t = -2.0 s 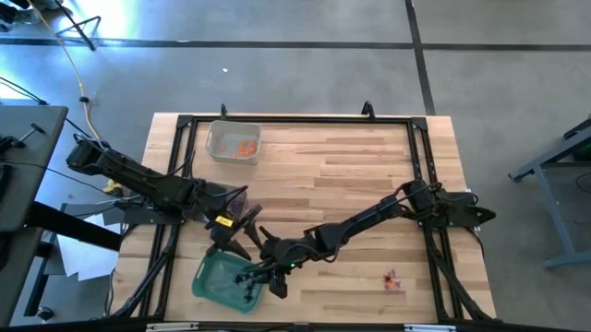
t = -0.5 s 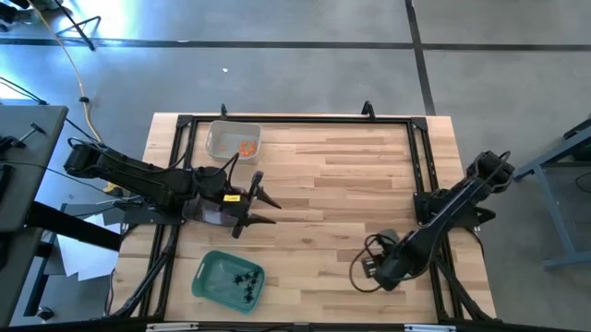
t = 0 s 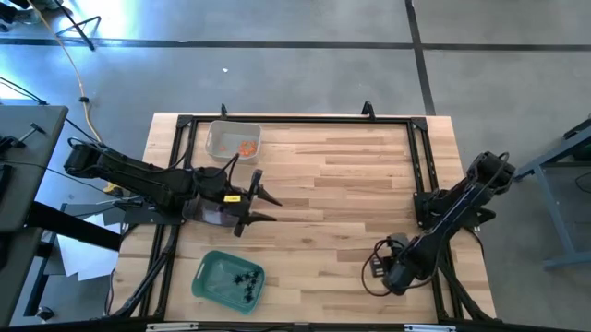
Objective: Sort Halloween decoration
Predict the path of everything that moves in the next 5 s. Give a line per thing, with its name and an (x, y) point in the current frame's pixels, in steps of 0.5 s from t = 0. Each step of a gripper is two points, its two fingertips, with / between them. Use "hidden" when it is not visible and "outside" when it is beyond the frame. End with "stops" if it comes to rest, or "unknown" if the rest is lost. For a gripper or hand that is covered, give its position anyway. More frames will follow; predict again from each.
purple toy spider: hidden hidden hidden hidden hidden hidden hidden hidden hidden (272, 184) (243, 187)
robot's left gripper: (282, 207)/(277, 219) (282, 206)/(277, 219) (282, 205)/(277, 218) (282, 205)/(277, 218) (282, 206)/(277, 218) (282, 206)/(277, 218) (282, 206)/(277, 219) (282, 206)/(277, 219) (270, 195)/(266, 208) (239, 143)/(243, 155) (202, 117)/(212, 127)
robot's right gripper: (390, 269)/(398, 268) (390, 271)/(397, 270) (389, 276)/(397, 275) (393, 275)/(395, 275) (394, 276)/(394, 276) (395, 278)/(396, 277) (395, 276)/(397, 275) (356, 240)/(357, 240) (305, 201)/(306, 201) (274, 184)/(274, 184) (243, 186)/(243, 185)

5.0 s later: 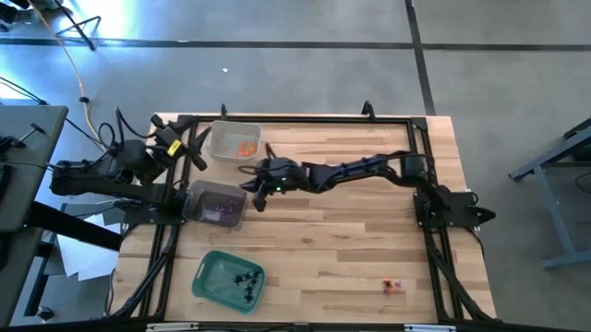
purple toy spider: (241, 187) (226, 202) (228, 208) stops
robot's left gripper: (201, 117)/(211, 127) (201, 118)/(211, 128) (204, 124)/(213, 133) (209, 132)/(217, 142) (212, 133)/(219, 143) (212, 131)/(219, 140) (211, 129)/(219, 139) (213, 131)/(220, 141) stops
robot's right gripper: (242, 186)/(242, 186) (227, 203)/(227, 200) (234, 207)/(236, 202) (266, 196)/(269, 191) (292, 203)/(296, 198) (329, 227)/(334, 224) (375, 277)/(380, 277) (396, 289)/(403, 288) (395, 283)/(401, 281) (399, 284)/(399, 284) (399, 279)/(400, 279)

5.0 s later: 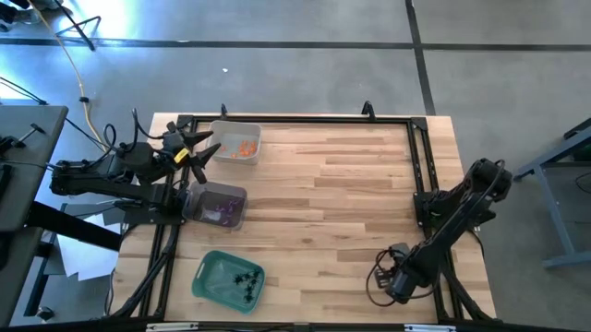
purple toy spider: hidden (368, 258) (324, 221) (280, 192) (256, 191) (231, 190) (231, 192) (233, 207) stops
robot's right gripper: (399, 279)/(400, 279) (376, 258)/(376, 258) (319, 219)/(319, 219) (276, 192)/(276, 192) (238, 188)/(238, 188) (232, 191)/(232, 191) (232, 193)/(232, 193) (231, 197)/(233, 190) (251, 202)/(254, 195) (274, 224)/(277, 217) (308, 230)/(314, 226)

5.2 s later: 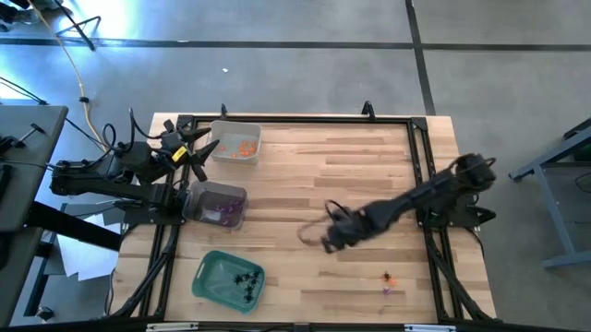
purple toy spider: (387, 291) hidden hidden hidden hidden hidden hidden hidden hidden (267, 203) (250, 202)
robot's right gripper: (335, 243)/(341, 241) (376, 286)/(384, 286) (386, 289)/(395, 288) (381, 290)/(389, 290) (380, 291)/(387, 291) (383, 290)/(383, 290) (379, 291)/(379, 291) (352, 267)/(352, 267) (299, 223)/(299, 223) (261, 202)/(261, 202) (230, 199)/(230, 199)

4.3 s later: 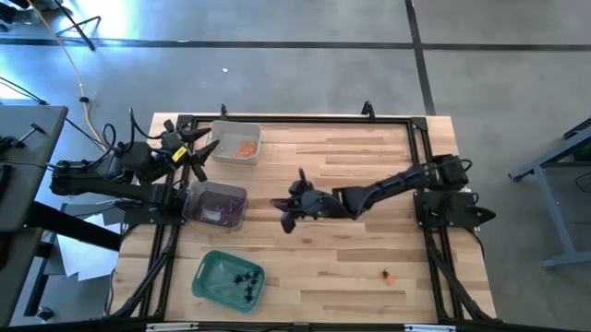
purple toy spider: (273, 204) (257, 203) (240, 201) (226, 202) (226, 209) stops
robot's right gripper: (275, 204)/(275, 204) (241, 197)/(241, 197) (225, 197)/(225, 197) (225, 201)/(226, 193) (247, 201)/(249, 195) (276, 201)/(279, 196) (338, 236)/(343, 234) (377, 274)/(384, 274) (393, 279)/(400, 278) stops

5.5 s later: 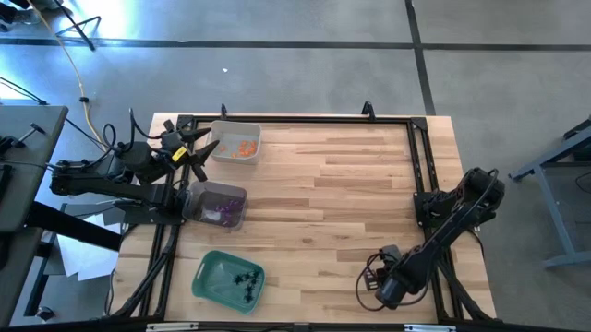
robot's right gripper: (384, 279)/(390, 278) (385, 279)/(389, 279) (387, 279)/(387, 279) (389, 278)/(389, 278) (381, 266)/(381, 266) (336, 217)/(336, 217) (292, 168)/(292, 168) (285, 164)/(285, 164) (280, 182)/(283, 179) (273, 187)/(279, 181) (270, 193)/(276, 188)

